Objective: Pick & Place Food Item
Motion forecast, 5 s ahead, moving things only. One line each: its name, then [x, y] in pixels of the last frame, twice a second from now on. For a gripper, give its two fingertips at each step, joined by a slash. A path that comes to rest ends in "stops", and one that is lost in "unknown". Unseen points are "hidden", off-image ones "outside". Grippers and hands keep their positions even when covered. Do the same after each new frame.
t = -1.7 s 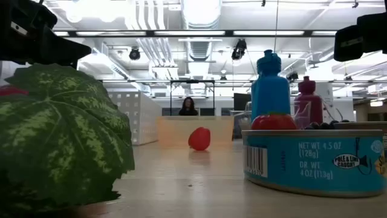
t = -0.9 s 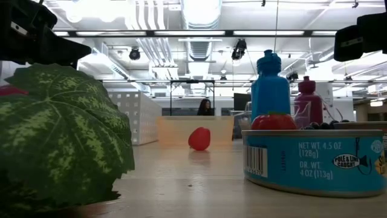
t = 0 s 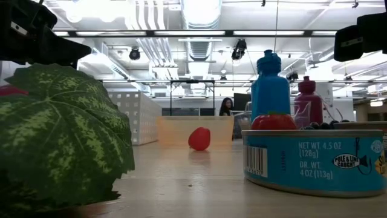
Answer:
robot's left gripper: [91, 53]/[90, 52] [91, 53]/[90, 52] [91, 53]/[90, 52] [91, 53]/[90, 52] [91, 53]/[90, 52] [91, 53]/[90, 52] [91, 52]/[90, 51] [93, 36]/[92, 34] [109, 21]/[108, 20] [115, 15]/[115, 13] [81, 41]/[81, 39]
robot's right gripper: [363, 20]/[363, 20] outside outside outside outside outside outside [298, 4]/[298, 4] [294, 22]/[294, 22] stops

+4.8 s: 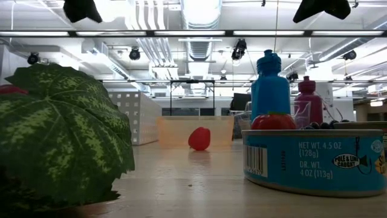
robot's left gripper: [99, 25]/[99, 24] [54, 68]/[54, 67] [49, 107]/[49, 106] [32, 131]/[31, 131] [35, 128]/[35, 127] [36, 129]/[35, 129] [36, 133]/[35, 133] [37, 133]/[37, 133] [35, 138]/[35, 138] [30, 148]/[30, 148] [36, 145]/[36, 145]
robot's right gripper: [294, 22]/[294, 22] [294, 22]/[294, 22] [294, 22]/[294, 22] [294, 22]/[294, 22] [294, 23]/[294, 23] [293, 24]/[293, 24] [292, 25]/[292, 25] [295, 18]/[295, 18] [292, 10]/[292, 10] [290, 8]/[290, 8] [289, 8]/[289, 8]

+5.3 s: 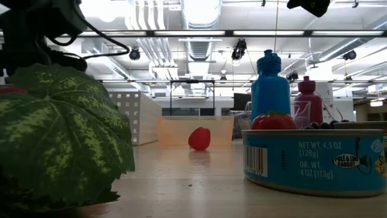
robot's left gripper: [44, 132]/[44, 132] [50, 129]/[50, 129] [47, 129]/[47, 129] [46, 133]/[46, 133] [40, 139]/[40, 139] [39, 150]/[39, 150] [56, 124]/[56, 124] [86, 73]/[86, 73] [83, 78]/[84, 74] [70, 88]/[71, 73] [66, 86]/[71, 66]
robot's right gripper: [289, 7]/[289, 7] [289, 8]/[289, 8] [289, 8]/[289, 8] [289, 8]/[289, 8] [289, 8]/[289, 8] [289, 8]/[289, 8] [289, 8]/[289, 8] [289, 8]/[289, 8] [289, 8]/[289, 8] [289, 8]/[289, 8] outside

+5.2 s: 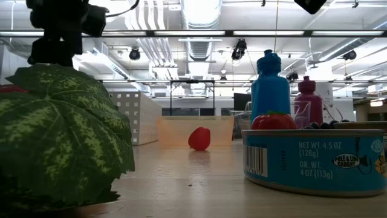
silver tin can: hidden hidden hidden hidden hidden hidden hidden [100, 73] [106, 51] [116, 45] hidden
robot's left gripper: [72, 77]/[80, 56] [76, 66]/[88, 55] [74, 90]/[86, 87] [80, 109]/[92, 108] [85, 123]/[99, 120] [89, 122]/[98, 120] [88, 122]/[94, 121] [100, 92]/[106, 88] [107, 44]/[113, 36] [119, 42]/[126, 36] [124, 68]/[131, 65]

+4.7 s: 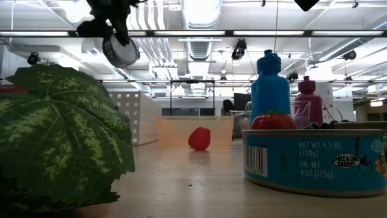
robot's left gripper: [120, 51]/[127, 46] [126, 83]/[133, 81] [135, 105]/[142, 104] [137, 113]/[144, 113] [139, 112]/[147, 112] [138, 117]/[146, 116] [136, 117]/[148, 116] [135, 115]/[148, 114] [135, 86]/[147, 83] [134, 45]/[143, 36] [138, 16]/[143, 2]

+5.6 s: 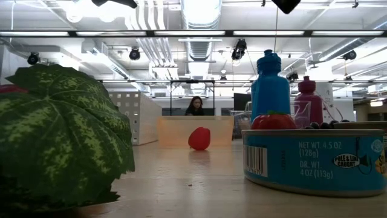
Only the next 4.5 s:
blue water bottle: [271, 103] [271, 103] [271, 103] [271, 103] [271, 103] [271, 103] [271, 103] [268, 99] [249, 70] [247, 60]
robot's right gripper: outside outside [267, 23]/[263, 32] [265, 40]/[264, 48] [266, 48]/[266, 54] [269, 54]/[269, 58] [269, 55]/[269, 56] [270, 51]/[269, 53] [257, 26]/[257, 28] [255, 20]/[256, 22]

